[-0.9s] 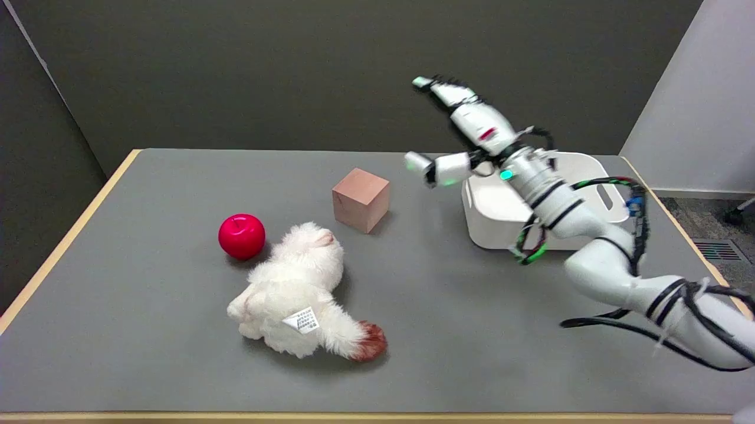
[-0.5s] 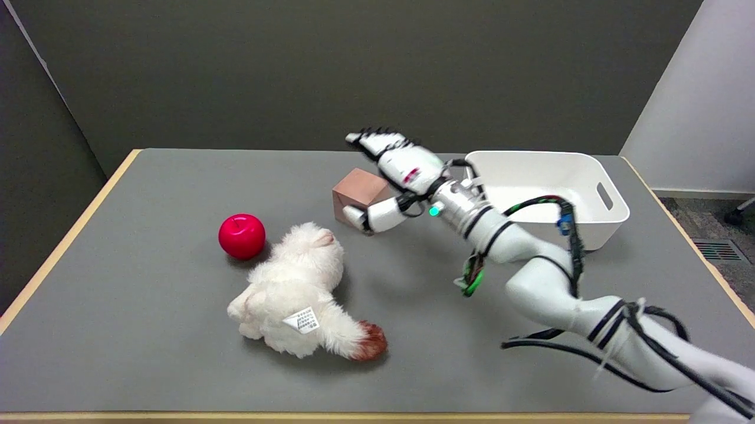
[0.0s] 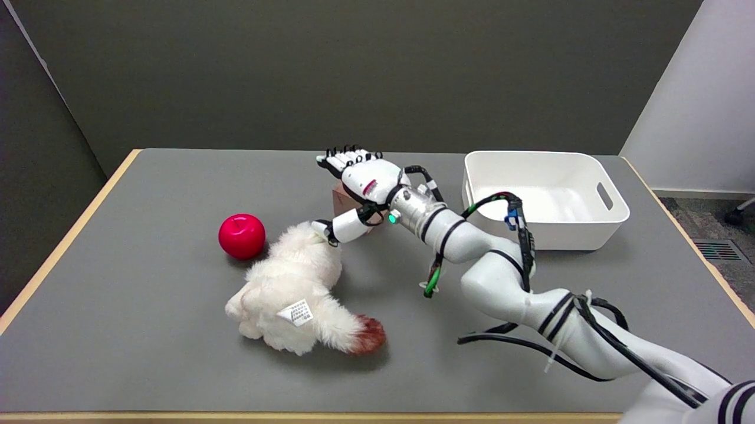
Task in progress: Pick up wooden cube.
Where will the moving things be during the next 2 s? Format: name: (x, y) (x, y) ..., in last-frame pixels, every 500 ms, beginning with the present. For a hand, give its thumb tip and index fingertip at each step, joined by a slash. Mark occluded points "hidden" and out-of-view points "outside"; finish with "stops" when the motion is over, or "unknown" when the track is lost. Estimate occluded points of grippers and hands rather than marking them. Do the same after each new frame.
white robot hand: (314, 225)/(319, 159) (323, 201)/(332, 140) (335, 211)/(345, 159) (342, 212)/(350, 163) (338, 220)/(349, 163)

